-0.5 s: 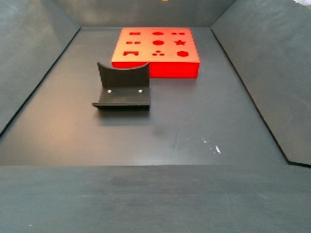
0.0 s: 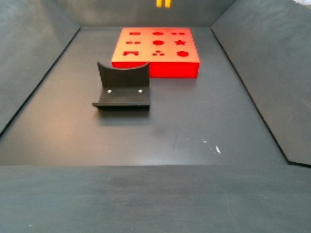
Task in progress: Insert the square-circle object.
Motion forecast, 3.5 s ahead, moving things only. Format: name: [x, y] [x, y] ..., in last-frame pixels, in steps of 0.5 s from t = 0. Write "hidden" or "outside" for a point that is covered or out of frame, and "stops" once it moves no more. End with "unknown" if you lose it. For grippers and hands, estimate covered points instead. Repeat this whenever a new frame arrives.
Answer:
yellow two-pronged peg: [164, 3] [168, 7] [172, 10] [176, 13] stops

